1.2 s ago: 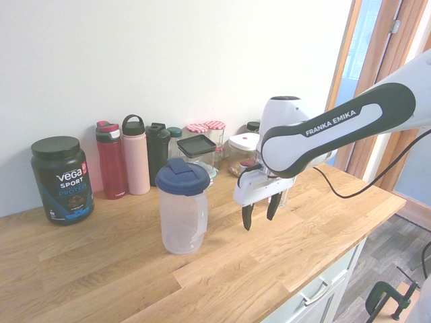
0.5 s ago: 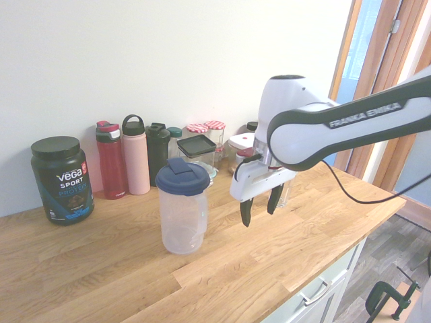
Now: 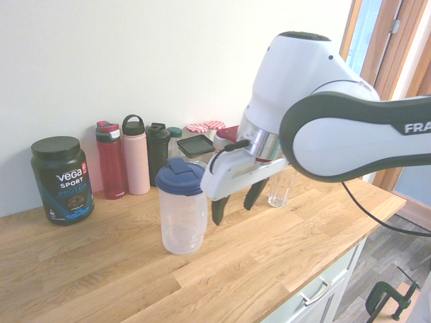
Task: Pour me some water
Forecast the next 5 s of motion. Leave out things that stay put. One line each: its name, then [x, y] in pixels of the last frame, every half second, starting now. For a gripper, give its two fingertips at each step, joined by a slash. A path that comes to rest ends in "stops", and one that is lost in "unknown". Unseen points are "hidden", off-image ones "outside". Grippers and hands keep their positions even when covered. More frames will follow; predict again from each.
clear pitcher with blue lid: [183, 207] [183, 207] [182, 207] [179, 207] [176, 207] [219, 195] [287, 185] [340, 179] [354, 173] [342, 167] [337, 162]
Franka robot gripper: [218, 225]/[247, 209] [196, 223]/[227, 210] [185, 222]/[212, 210] [187, 218]/[207, 209] [189, 215]/[201, 208] [236, 199]/[245, 193] [311, 184]/[316, 180] [366, 177]/[367, 173] [378, 166]/[375, 163] [363, 155]/[359, 151] [352, 148]/[349, 144]

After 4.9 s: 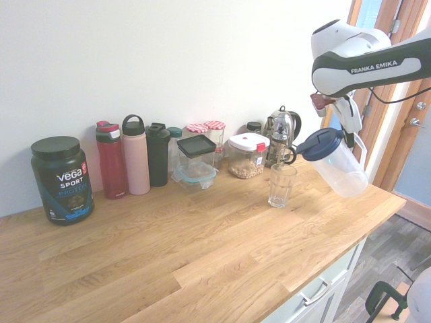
clear pitcher with blue lid: [336, 162] [340, 159] [341, 154] [340, 157] [331, 167] [331, 182] [268, 207] [201, 219] [180, 218] stops
Franka robot gripper: [352, 148]/[348, 145] [355, 145]/[352, 141] [357, 141]/[354, 138] [361, 148]/[360, 144] [351, 165]/[352, 162] [353, 184]/[356, 179] [293, 217]/[299, 211] [219, 231]/[230, 223] [193, 230]/[206, 221] [192, 231]/[208, 223] [197, 245]/[217, 235]

